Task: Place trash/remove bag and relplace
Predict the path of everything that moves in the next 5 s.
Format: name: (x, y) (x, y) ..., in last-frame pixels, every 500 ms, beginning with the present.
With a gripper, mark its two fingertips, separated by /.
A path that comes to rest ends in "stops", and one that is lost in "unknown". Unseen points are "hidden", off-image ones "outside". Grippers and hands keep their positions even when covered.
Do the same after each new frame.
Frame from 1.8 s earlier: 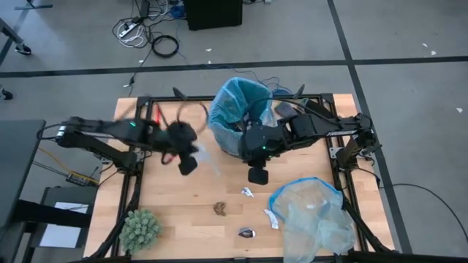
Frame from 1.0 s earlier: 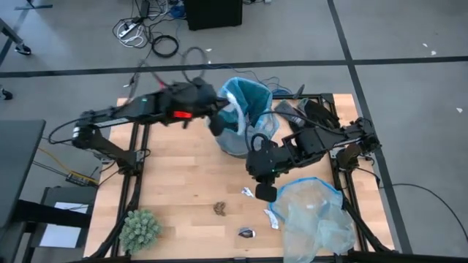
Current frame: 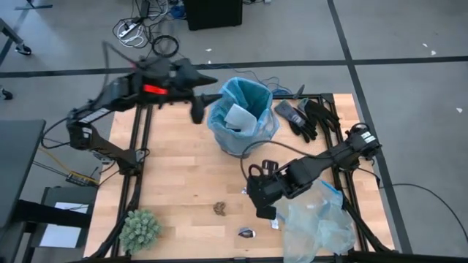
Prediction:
small crumpled paper scrap: (247, 192) hidden (247, 192) (247, 192) hidden hidden (237, 171) (242, 129) (243, 129) (243, 129) hidden
robot's left gripper: (217, 81)/(222, 96) (190, 103)/(195, 116) (197, 99)/(201, 109) (197, 112)/(200, 122) (186, 139)/(189, 148) (194, 157)/(197, 165) (204, 147)/(205, 157) (207, 145)/(210, 153) (203, 157)/(206, 165) (208, 180)/(210, 187) (215, 197)/(216, 204)
robot's right gripper: (256, 193)/(256, 189) (249, 195)/(251, 190) (244, 195)/(248, 184) (246, 194)/(251, 185) (250, 192)/(253, 188) (249, 188)/(249, 188) (236, 174)/(236, 174) (243, 124)/(243, 124) (240, 122)/(243, 116) stops

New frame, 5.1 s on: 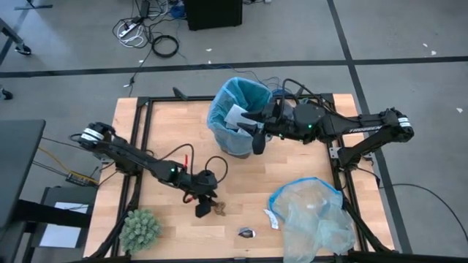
brown crumpled scrap: (219, 209) (221, 211) (219, 207) (226, 187) (235, 148) (236, 121) (233, 116) hidden (240, 130) stops
robot's left gripper: (217, 198)/(218, 206) (221, 206)/(221, 214) (218, 206)/(218, 206) (223, 186)/(223, 186) (237, 145)/(237, 145) (236, 108)/(236, 108) (231, 115)/(231, 115) (229, 98)/(233, 110) (215, 111)/(216, 128) (208, 147)/(203, 164) (205, 156)/(202, 174)
robot's right gripper: (237, 123)/(241, 115) (238, 127)/(241, 119) (240, 138)/(241, 133) (252, 169)/(252, 165) (256, 186)/(257, 182) (257, 202)/(257, 198) (263, 207)/(264, 203) (266, 214)/(267, 205) (272, 213)/(272, 203) (272, 223)/(269, 213) (270, 222)/(267, 215)

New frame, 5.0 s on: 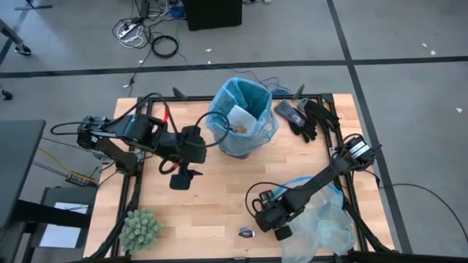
white crumpled wrapper: hidden hidden (255, 168) (253, 136) (251, 126) (247, 128) stops
robot's left gripper: (205, 156)/(202, 174) (210, 148)/(210, 166) (210, 147)/(212, 162) (218, 160)/(221, 174) (220, 162)/(223, 176) (233, 165)/(233, 180) (226, 172)/(226, 186) (228, 163)/(228, 177) (230, 180)/(227, 192) (237, 196)/(231, 205) (238, 222)/(231, 229)
robot's right gripper: (270, 222)/(267, 215) (261, 206)/(261, 206) (255, 167)/(255, 167) (254, 126)/(254, 126) (252, 115)/(254, 111) (249, 118)/(254, 110) (251, 131)/(255, 122) (253, 156)/(255, 146) (258, 164)/(259, 154) (258, 162)/(260, 153) (258, 158)/(260, 151)

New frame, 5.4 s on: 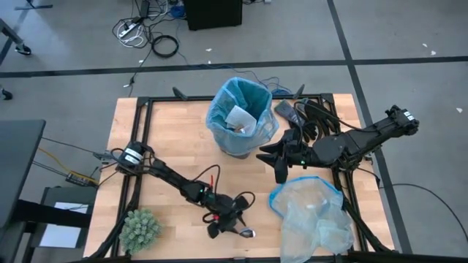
dark brown and silver wrapper: (247, 233) (245, 233) (233, 233) (237, 233) (242, 229) (243, 222) (244, 228) stops
robot's left gripper: (245, 227)/(238, 234) (247, 227)/(239, 234) (239, 231)/(230, 236) (241, 230)/(236, 236) (243, 226)/(243, 226) (244, 215)/(244, 215) (236, 206)/(236, 206) (223, 200)/(223, 200) (217, 189)/(217, 189) (210, 179)/(210, 179) (207, 171)/(207, 172)
robot's right gripper: (257, 156)/(259, 149) (256, 152)/(258, 146) (255, 150)/(258, 143) (254, 149)/(257, 142) (254, 148)/(257, 142) (254, 149)/(257, 142) (253, 185)/(255, 178) (241, 216)/(243, 209) (245, 223)/(248, 216) (245, 224)/(247, 218) (243, 226)/(245, 220)

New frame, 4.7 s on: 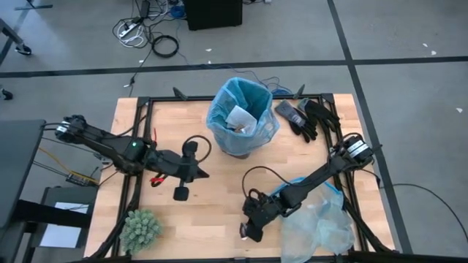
dark brown and silver wrapper: (244, 231) (244, 231) (239, 227) (237, 193) (238, 140) (246, 117) (249, 125) stops
robot's left gripper: (208, 176)/(208, 177) (206, 166)/(206, 167) (202, 162)/(202, 163) (201, 154)/(201, 155) (208, 124)/(208, 124) (216, 113)/(216, 114) (223, 114)/(223, 114) (211, 152)/(211, 152) (218, 153)/(218, 154) (225, 152)/(225, 156) (224, 147)/(224, 153)
robot's right gripper: (245, 226)/(247, 219) (241, 224)/(243, 218) (242, 226)/(242, 225) (231, 199)/(231, 199) (244, 134)/(244, 134) (252, 111)/(252, 111) (254, 97)/(260, 88) (279, 75)/(287, 68) (274, 86)/(280, 80) (272, 92)/(277, 86) (272, 93)/(277, 87)

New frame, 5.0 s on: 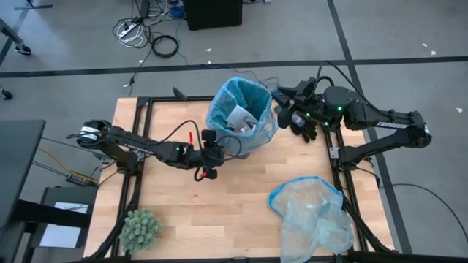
white paper sheet: (241, 120) (241, 120) (241, 119) (241, 119) (241, 120) (241, 124) (239, 132) (237, 141) (234, 138) stops
brown crumpled scrap: (240, 130) (240, 130) (240, 130) (240, 130) (240, 131) (240, 134) (239, 143) (237, 151) (233, 149) (228, 146) (219, 143)
white crumpled wrapper: (244, 130) (244, 130) (245, 129) (245, 129) (245, 130) (245, 132) (243, 141) (241, 150) (237, 148) (233, 145) (222, 150)
dark brown and silver wrapper: (249, 125) (249, 125) (249, 124) (249, 124) (249, 125) (248, 128) (247, 136) (245, 145) (241, 143) (238, 142) (229, 144)
blue plastic bin liner: (243, 117) (243, 117) (243, 116) (243, 116) (241, 115) (238, 116) (236, 124) (233, 132) (230, 129) (227, 126) (226, 129)
gray trash bin: (241, 121) (241, 121) (241, 121) (241, 121) (240, 122) (239, 125) (236, 133) (234, 140) (230, 138) (227, 137) (227, 135)
robot's left gripper: (224, 147)/(224, 153) (223, 148)/(223, 153) (226, 149)/(225, 153) (224, 149)/(224, 149) (216, 146)/(216, 147) (220, 138)/(220, 138) (223, 139)/(223, 139) (222, 156)/(222, 156) (218, 149)/(218, 149) (212, 138)/(212, 138) (207, 135)/(207, 135)
robot's right gripper: (272, 93)/(277, 87) (272, 93)/(277, 87) (272, 93)/(277, 87) (272, 92)/(277, 87) (273, 92)/(276, 88) (276, 107)/(280, 103) (278, 113)/(281, 110) (261, 119)/(261, 119) (237, 128)/(237, 128) (235, 130)/(235, 130) (233, 129)/(233, 129)

